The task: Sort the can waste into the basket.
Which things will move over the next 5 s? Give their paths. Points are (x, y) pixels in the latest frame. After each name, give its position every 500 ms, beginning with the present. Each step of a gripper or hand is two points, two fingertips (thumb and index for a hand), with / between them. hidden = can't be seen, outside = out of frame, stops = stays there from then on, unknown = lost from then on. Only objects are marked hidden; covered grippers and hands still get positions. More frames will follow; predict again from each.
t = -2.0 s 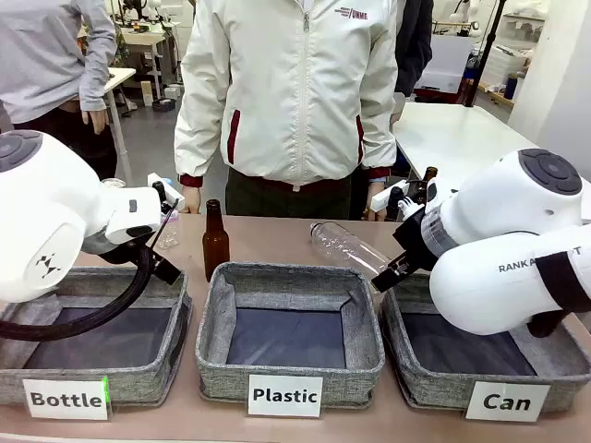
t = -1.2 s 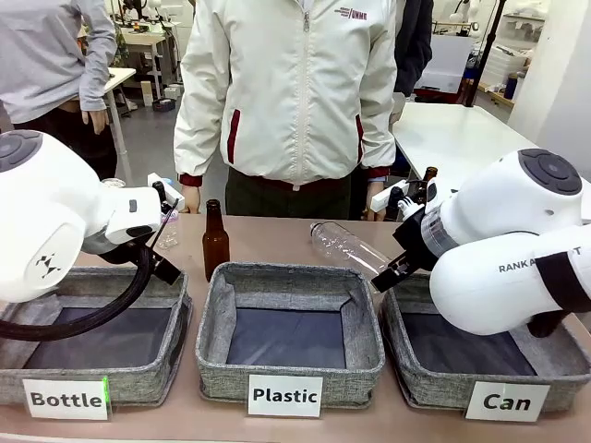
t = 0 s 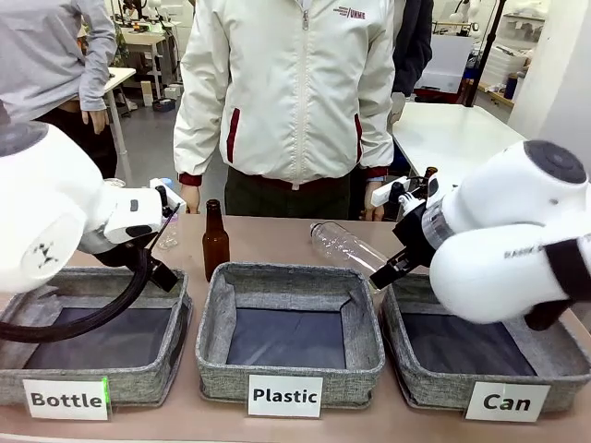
small plastic water bottle with blue cap: (165, 214) (165, 214) (165, 214) (165, 214) (177, 208) (207, 191) (236, 204) (264, 261) (291, 324) (304, 349) (308, 347)
hand on the left: (195, 212)/(188, 218) (195, 212)/(188, 218) (195, 212)/(188, 218) (192, 207)/(184, 210) (197, 194)/(189, 199) (225, 182)/(216, 200) (251, 186)/(246, 213) (276, 216)/(280, 244) (290, 212)/(299, 237) (271, 206)/(276, 224) (234, 213)/(231, 224)
hand on the right: (368, 219)/(376, 221) (368, 219)/(376, 221) (368, 219)/(376, 221) (366, 219)/(375, 221) (365, 219)/(374, 221) (362, 219)/(372, 221) (362, 219)/(371, 221) (365, 219)/(374, 221) (373, 219)/(382, 222) (369, 219)/(377, 222) (352, 218)/(361, 221)
robot's left gripper: (171, 290)/(139, 267) (118, 257)/(97, 247) outside outside outside stops
robot's right gripper: (405, 262)/(374, 282) (488, 230)/(465, 221) outside outside outside outside outside/(550, 233) outside/(549, 229) (566, 231)/(518, 225) (509, 250)/(470, 250) (494, 254)/(459, 256)

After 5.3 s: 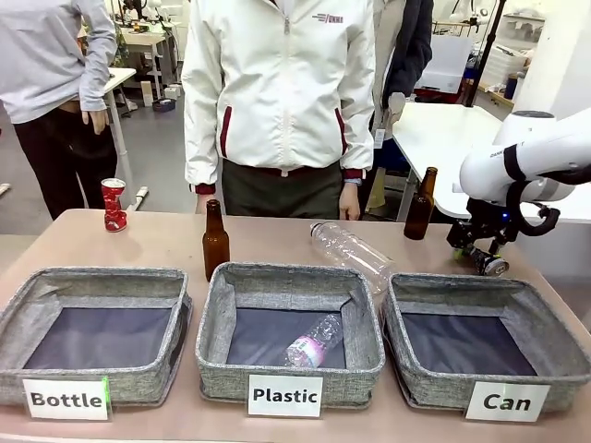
small plastic water bottle with blue cap: (310, 346) (310, 346) (310, 346) (310, 346) (310, 346) (310, 346) (310, 346) (316, 343) (322, 340) (329, 332) (333, 322)
large clear plastic bottle: (353, 256) (353, 256) (353, 256) (353, 256) (346, 249) (329, 231) (312, 214) (301, 262) (291, 309) (287, 340) (290, 342)
crushed black Pepsi can: (480, 255) (480, 255) (479, 255) (508, 236) (531, 232) (548, 252) (564, 271) (530, 306) (497, 342) (477, 363) (477, 363)
hand on the left: (211, 218)/(205, 223) (209, 219)/(202, 225) (207, 221)/(199, 226) (223, 220)/(216, 227) (232, 219)/(226, 227) (231, 218)/(225, 225) (230, 217)/(224, 224) (229, 215)/(224, 223) (229, 214)/(223, 221) (227, 214)/(221, 221) (218, 217)/(212, 224)
hand on the right: (343, 218)/(352, 221) (344, 218)/(353, 221) (345, 219)/(355, 222) (340, 220)/(354, 229) (334, 220)/(344, 232) (327, 217)/(321, 231) (321, 213)/(297, 230) (323, 223)/(292, 244) (326, 232)/(286, 257) (332, 221)/(286, 243) (337, 204)/(312, 215)
robot's right gripper: (491, 256)/(456, 258) (476, 258)/(468, 259) (477, 259)/(467, 260) (480, 249)/(472, 250) (548, 226)/(542, 227) (565, 281)/(572, 287) (548, 277)/(573, 294) (538, 266)/(564, 285) (531, 258)/(562, 280) (563, 251)/(576, 233) (580, 235)/outside

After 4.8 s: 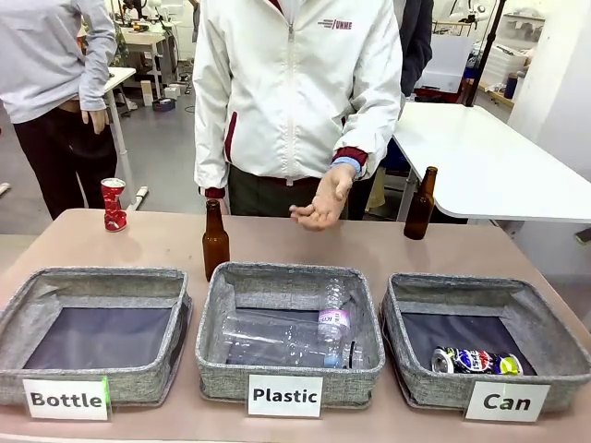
brown glass bottle: (216, 243) (216, 243) (216, 243) (216, 243) (216, 243) (216, 243) (216, 243) (219, 219) (185, 220) (128, 269) (98, 326)
hand on the left: (226, 215)/(220, 222) (207, 221)/(200, 227) (206, 221)/(199, 227) (206, 221)/(199, 228) (210, 221)/(203, 227) (236, 208)/(228, 215) (238, 229)/(221, 245) (242, 214)/(225, 239) (211, 194)/(211, 224) (154, 234)/(151, 262) (131, 294)/(107, 318)
hand on the right: (339, 195)/(292, 209) (334, 219)/(343, 224) (332, 218)/(341, 223) (336, 220)/(344, 225) (340, 221)/(348, 226) (353, 221)/(361, 228) (356, 221)/(364, 227) (354, 221)/(363, 227) (353, 220)/(361, 226) (355, 219)/(364, 224) (357, 218)/(366, 221)
robot's left gripper: outside outside outside outside outside outside (39, 169)/(25, 190) (43, 172)/(28, 193) outside outside outside

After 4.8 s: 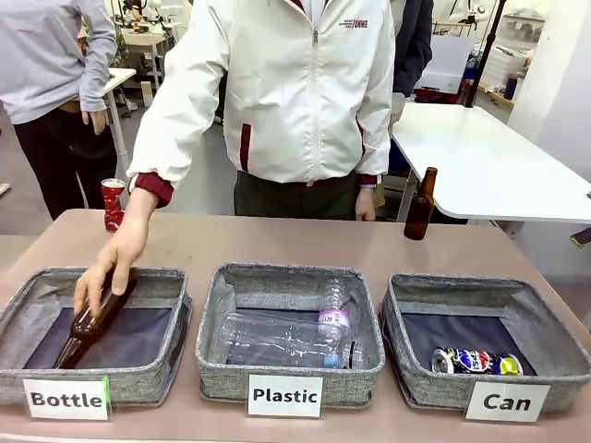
brown glass bottle: (96, 319) (102, 335) (110, 335) (123, 339) (122, 338) stops
brown glass bottle: (421, 205) (421, 205) (421, 205) (421, 205) (421, 205) (421, 205) (421, 205) (421, 205) (415, 204) (404, 203) (382, 196)
hand on the left: (118, 291)/(94, 313) (151, 299)/(127, 325) (180, 217)/(161, 228) (234, 213)/(225, 217) (219, 217)/(212, 222) (214, 219)/(208, 224) (220, 218)/(213, 224) (230, 218)/(223, 224) (236, 218)/(229, 224) (239, 218)/(232, 224) (250, 208)/(244, 218)
hand on the right: (358, 219)/(368, 221) (356, 218)/(365, 221) (346, 219)/(355, 223) (334, 220)/(343, 225) (332, 219)/(341, 224) (333, 219)/(342, 223) (336, 219)/(345, 223) (353, 216)/(371, 221) (372, 210)/(388, 219) (386, 203)/(390, 218) (377, 192)/(375, 210)
robot's left gripper: outside outside outside outside (65, 191)/(49, 194) (72, 183)/(57, 177) (76, 194)/(62, 188) (92, 219)/(83, 204) (98, 224)/(91, 207) (112, 218)/(105, 201) (115, 217)/(106, 200)

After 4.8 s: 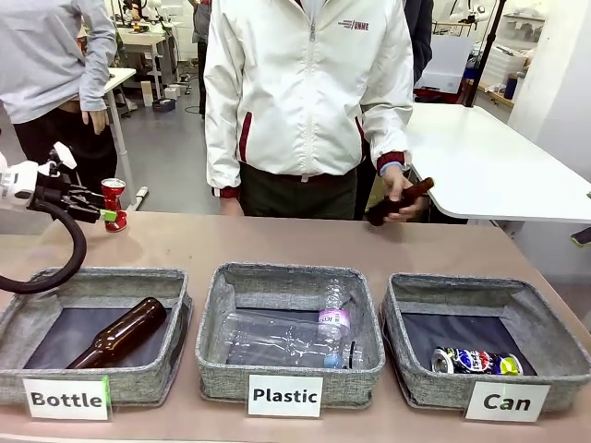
crushed red can: (114, 205) (114, 205) (114, 205) (112, 204) (97, 195) hidden hidden hidden hidden hidden hidden
brown glass bottle: (398, 202) (358, 186) (318, 170) (315, 167) (268, 186) (154, 250) (95, 300) (88, 327) (91, 333) stops
hand on the left: (241, 218)/(234, 224) (263, 192)/(260, 208) (285, 167)/(286, 191) (307, 153)/(307, 185) (277, 171)/(259, 193) (186, 229)/(154, 236) (135, 270)/(98, 272) (123, 287)/(83, 294) (209, 206)/(195, 213) (223, 212)/(215, 217) outside
hand on the right: (394, 198)/(392, 217) (350, 183)/(349, 200) (307, 167)/(307, 183) (325, 179)/(322, 190) (353, 205)/(356, 211) (361, 218)/(369, 221) (356, 218)/(364, 221) (353, 218)/(361, 221) (341, 218)/(350, 222) (329, 218)/(337, 223) (330, 218)/(338, 223)
robot's left gripper: (115, 217)/(107, 201) (119, 216)/(110, 200) (127, 207)/(119, 194) (130, 203)/(128, 199) (125, 197)/(124, 195) (36, 189)/(36, 189) outside outside outside outside (157, 167)/(157, 167)

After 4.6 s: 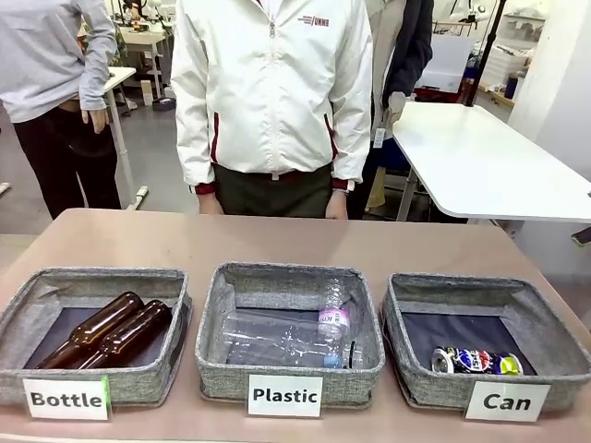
crushed black Pepsi can: (477, 363) (477, 363) (477, 363) (477, 363) (477, 363) (477, 363) (477, 363) (482, 365) (486, 366) stops
crushed red can: hidden hidden hidden (430, 250) (466, 276) (472, 293) (466, 300) (459, 313) (452, 327) (446, 338) (446, 338)
hand on the left: (220, 217)/(212, 222) outside outside outside outside (261, 222)/(252, 227) (257, 219)/(248, 224) (249, 219)/(241, 225) (241, 219)/(234, 225) stops
hand on the right: (327, 218)/(335, 223) (331, 218)/(339, 223) (334, 218)/(342, 223) (337, 218)/(345, 222) outside outside outside outside outside (366, 221)/(374, 227) (370, 221)/(378, 228)
robot's left gripper: outside (213, 173)/(213, 173) (397, 228)/(397, 228) (458, 260)/(458, 260) (503, 293)/(503, 293) (501, 318)/(499, 301) (495, 326)/(493, 304) (492, 324)/(488, 284) (423, 269)/(418, 239) (249, 182)/(247, 193) (84, 162)/(81, 194)
robot's right gripper: (578, 241)/outside (578, 241)/outside (580, 241)/outside outside outside outside outside outside outside (539, 254)/(556, 222) (436, 228)/(447, 190)

